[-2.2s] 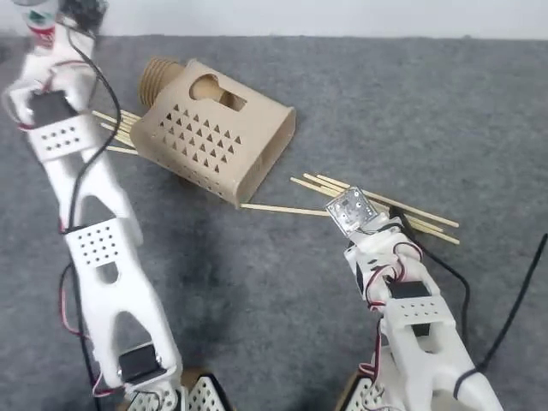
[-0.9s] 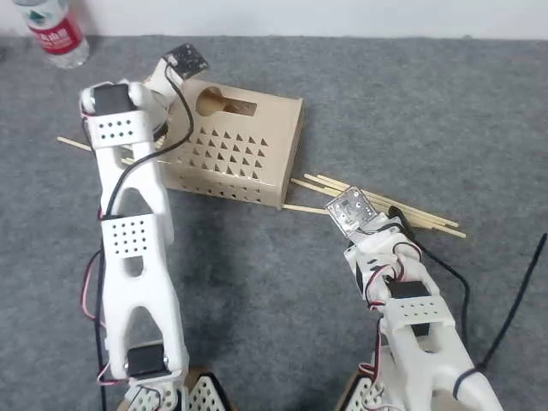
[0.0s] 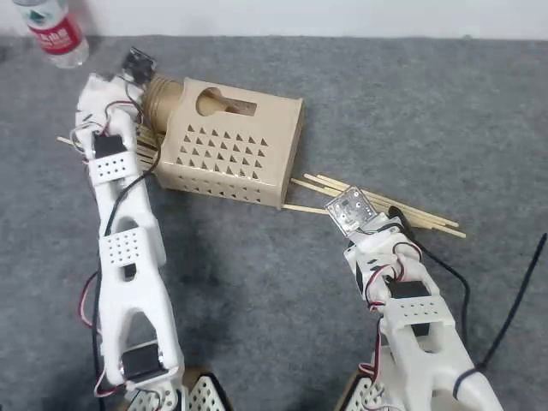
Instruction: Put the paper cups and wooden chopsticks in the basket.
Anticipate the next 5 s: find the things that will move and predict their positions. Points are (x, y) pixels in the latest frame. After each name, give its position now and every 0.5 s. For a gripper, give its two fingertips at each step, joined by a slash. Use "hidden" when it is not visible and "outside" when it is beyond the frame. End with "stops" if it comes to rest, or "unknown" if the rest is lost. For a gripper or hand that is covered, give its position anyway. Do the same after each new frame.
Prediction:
beige plastic basket: (230, 143) (231, 142) (243, 142) (254, 145) (261, 150) (288, 157) (295, 158) stops
stack of brown paper cups: (188, 110) (194, 109) (213, 109) (224, 114) (229, 120) (245, 135) (248, 138) stops
wooden chopstick: (150, 142) (150, 142) (151, 143) (152, 145) (152, 147) (154, 155) stops
wooden chopstick: (167, 158) (167, 158) (172, 161) (178, 165) (181, 169) (189, 174) stops
wooden chopstick: (188, 176) (188, 176) (193, 176) (197, 177) (201, 179) (208, 184) stops
wooden chopstick: (192, 165) (192, 165) (197, 167) (203, 170) (206, 173) (216, 179) stops
wooden chopstick: (193, 158) (193, 158) (202, 160) (211, 163) (217, 167) (231, 173) stops
pair of wooden chopsticks: (195, 152) (199, 152) (213, 154) (226, 158) (234, 162) (255, 171) (259, 173) stops
wooden chopstick: (388, 200) (388, 200) (388, 200) (389, 200) (392, 200) (401, 194) stops
wooden chopstick: (375, 200) (375, 200) (377, 201) (382, 202) (389, 203) (402, 199) stops
wooden chopstick: (395, 212) (395, 212) (400, 213) (406, 214) (409, 215) (414, 211) stops
wooden chopstick: (361, 204) (361, 204) (370, 207) (383, 211) (394, 213) (406, 211) stops
wooden chopstick: (341, 214) (341, 214) (356, 217) (373, 219) (383, 219) (400, 212) stops
left gripper: (137, 96)/(143, 101) (149, 101)/(155, 106) (170, 107)/(175, 113) (182, 117)/(186, 124) (189, 127)/(192, 133) (207, 135)/(210, 142) (162, 110)/(173, 117) (177, 98)/(207, 103) (177, 75)/(225, 63) (158, 78)/(210, 55) (156, 112)/(208, 95)

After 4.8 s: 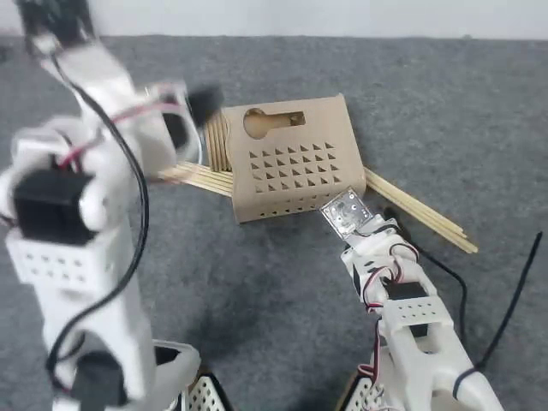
beige plastic basket: (295, 158) (295, 158) (295, 158) (295, 158) (295, 158) (302, 156) (317, 148) (306, 143) (258, 141) (237, 143) (257, 152)
stack of brown paper cups: (248, 138) (248, 138) (248, 138) (248, 138) (250, 138) (257, 135) (268, 127) (262, 117) (230, 105) (224, 100) (259, 103)
wooden chopstick: (210, 185) (210, 185) (210, 185) (210, 185) (210, 185) (210, 185) (213, 183) (202, 192) (172, 215) (154, 231) (155, 235)
wooden chopstick: (218, 180) (218, 180) (218, 180) (218, 180) (218, 180) (219, 180) (221, 179) (211, 190) (181, 218) (163, 236) (165, 240)
wooden chopstick: (235, 175) (235, 175) (235, 175) (235, 175) (235, 175) (237, 174) (240, 172) (228, 165) (195, 152) (183, 145) (202, 147)
pair of wooden chopsticks: (259, 173) (259, 173) (259, 173) (259, 173) (260, 173) (262, 172) (267, 165) (255, 158) (218, 151) (204, 146) (228, 142)
left gripper: (163, 107)/(219, 89) (146, 120)/(192, 103) (186, 124)/(234, 104) (217, 130)/(263, 111) (236, 130)/(275, 117) (263, 128)/(283, 119) (272, 118)/(283, 110) (264, 105)/(270, 98) (232, 89)/(238, 82) (228, 86)/(236, 81) (267, 104)/(279, 102)

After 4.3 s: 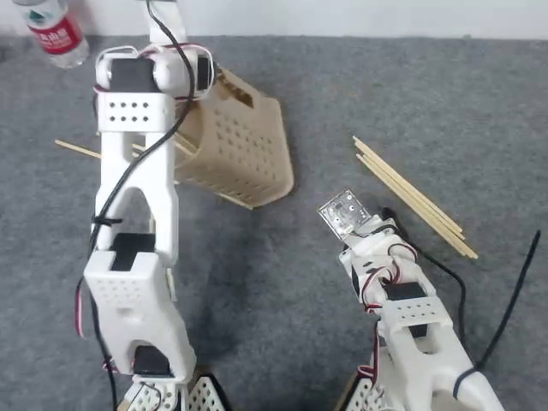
beige plastic basket: (230, 140) (249, 148) (269, 157) (289, 166) stops
stack of brown paper cups: (211, 98) (245, 102) (279, 105) (313, 109) stops
wooden chopstick: (156, 156) (156, 156) (156, 156) (156, 156) (156, 156) (156, 156) (156, 156) (156, 156) (155, 157) (136, 166) (117, 151)
wooden chopstick: (118, 162) (117, 163) (116, 164) (115, 164) (115, 164) (115, 164) (115, 164) (115, 164) (114, 165) (127, 179) (140, 188)
wooden chopstick: (191, 181) (189, 182) (188, 184) (186, 186) (186, 186) (186, 186) (186, 186) (186, 186) (186, 186) (183, 197) (183, 201)
wooden chopstick: (154, 229) (155, 233) (155, 237) (156, 241) stops
wooden chopstick: (163, 235) (165, 239) (167, 243) (169, 247) (169, 247) (169, 247) (169, 247) (169, 247) (169, 247) (166, 250) (164, 253)
wooden chopstick: (176, 144) (194, 146) (213, 148) (231, 150) (174, 231) (168, 244) (168, 244) (168, 244) (168, 244) (166, 245) (176, 251)
pair of wooden chopsticks: (195, 147) (218, 143) (241, 139) (265, 135) stops
left gripper: (212, 79)/(218, 73) (251, 97)/(262, 94) (291, 115)/(306, 114) (330, 133)/(349, 135) (241, 36)/(300, 60) (4, 141)/(43, 116) (62, 161)/(102, 138) (91, 173)/(128, 143) (105, 178)/(136, 145) (114, 173)/(126, 160) (111, 145)/(117, 141)
right gripper: (346, 230)/(384, 207) (353, 225)/(393, 204) (360, 221)/(403, 201) (366, 216)/(413, 198) (368, 217)/(414, 197) (365, 218)/(411, 198) (361, 218)/(407, 198) (361, 218)/(407, 198) (361, 218)/(407, 198) (359, 219)/(404, 198) (356, 221)/(401, 199)

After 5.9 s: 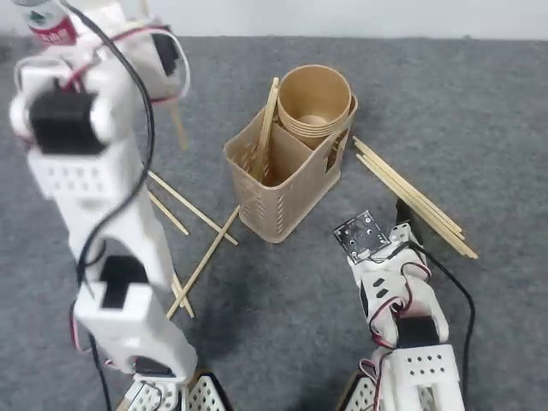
wooden chopstick: (163, 69) (185, 88) (210, 94) (248, 106) (263, 145) stops
wooden chopstick: (144, 188) (144, 188) (144, 188) (144, 188) (144, 188) (144, 188) (144, 188) (144, 188) (141, 190) (139, 192) (133, 176)
wooden chopstick: (154, 242) (154, 242) (154, 242) (154, 242) (154, 242) (154, 242) (154, 242) (154, 242) (148, 237) (142, 231) (137, 214)
wooden chopstick: (408, 184) (408, 184) (408, 184) (408, 184) (408, 184) (408, 184) (408, 184) (408, 184) (408, 184) (409, 184) (412, 171)
wooden chopstick: (410, 191) (410, 191) (410, 191) (410, 191) (410, 191) (410, 191) (410, 191) (410, 191) (410, 191) (409, 190) (412, 176)
left gripper: (159, 58)/(167, 56) (181, 77)/(193, 74) (205, 83)/(217, 80) (239, 78)/(257, 77) (185, 97)/(216, 94) (99, 111)/(133, 100) (107, 146)/(141, 137) (116, 180)/(149, 174) (125, 181)/(145, 177) (134, 182)/(141, 180) (128, 161)/(136, 159)
right gripper: (355, 221)/(400, 199) (355, 221)/(400, 199) (355, 221)/(400, 199) (355, 221)/(400, 199) (366, 218)/(412, 199) (388, 213)/(432, 196) (403, 210)/(438, 189) (418, 207)/(445, 182) (420, 205)/(437, 189) (421, 202)/(428, 196) (428, 193)/(435, 187)

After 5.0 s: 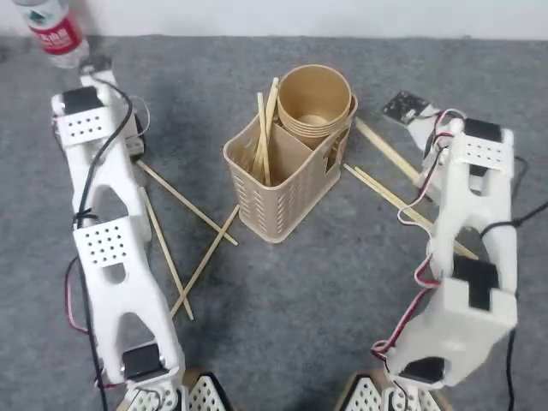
wooden chopstick: (133, 176) (137, 116) (169, 98) (211, 51) (254, 68) (266, 104) (266, 139) (265, 145) stops
wooden chopstick: (137, 214) (135, 146) (158, 94) (172, 228) (145, 278) (144, 295) stops
wooden chopstick: (412, 171) (437, 122) (414, 107) (360, 116) (368, 117) (382, 112) (350, 105) (280, 89) (262, 94) (257, 105) (265, 122)
wooden chopstick: (412, 176) (435, 129) (411, 113) (354, 123) (362, 126) (376, 121) (345, 113) (275, 95) (258, 100) (253, 110) (259, 128)
left gripper: (128, 161)/(136, 159) (132, 86)/(140, 84) (158, 27)/(170, 24) (203, 4)/(215, 1) (250, 25)/(261, 24) (257, 56)/(284, 55) (205, 70)/(261, 67) (93, 114)/(155, 110) (81, 146)/(134, 137) (94, 176)/(135, 161) (113, 187)/(152, 174)
right gripper: (428, 193)/(435, 187) (447, 151)/(456, 144) (411, 144)/(424, 139) (359, 164)/(376, 156) (366, 162)/(382, 156) (376, 156)/(393, 151) (344, 141)/(360, 134) (270, 103)/(287, 94) (256, 108)/(282, 95) (257, 122)/(293, 105) (327, 145)/(367, 128)

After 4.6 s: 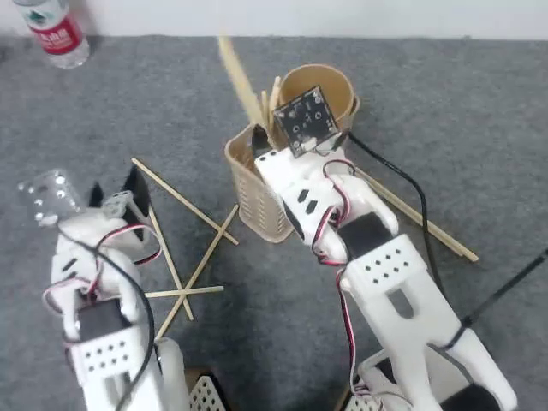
wooden chopstick: (185, 201) (185, 201) (185, 201) (184, 201) (184, 201) (183, 200) (192, 160) (202, 119) (211, 79) (256, 77) (276, 84)
wooden chopstick: (256, 107) (267, 125) (277, 144) stops
wooden chopstick: (253, 112) (261, 131) (269, 151) stops
wooden chopstick: (416, 213) (416, 213) (416, 213) (416, 213) (416, 213) (416, 213) (424, 207) (432, 201) (440, 195) (481, 154) (500, 137)
wooden chopstick: (412, 212) (412, 212) (412, 212) (412, 212) (412, 212) (412, 212) (418, 205) (425, 198) (432, 190) (470, 142) (491, 122)
wooden chopstick: (403, 210) (403, 210) (403, 210) (403, 210) (403, 210) (403, 210) (414, 205) (425, 201) (436, 196) (478, 163) (446, 237)
left gripper: (97, 182)/(135, 166) (117, 188)/(157, 176) (137, 193)/(178, 187) (147, 192)/(178, 187) (158, 191)/(177, 187) (168, 190)/(176, 187) (181, 148)/(190, 146) (194, 107)/(203, 105) (206, 65)/(216, 63) (253, 53)/(263, 51) (272, 67)/(282, 67)
right gripper: (257, 125)/(295, 107) (345, 150)/(385, 133) (432, 176)/(475, 158) (431, 193)/(465, 176) (430, 210)/(455, 193) (428, 228)/(445, 210) (434, 221)/(448, 207) (440, 214)/(450, 203) (445, 207)/(453, 200) (479, 176)/(490, 169) (486, 170)/(500, 163)

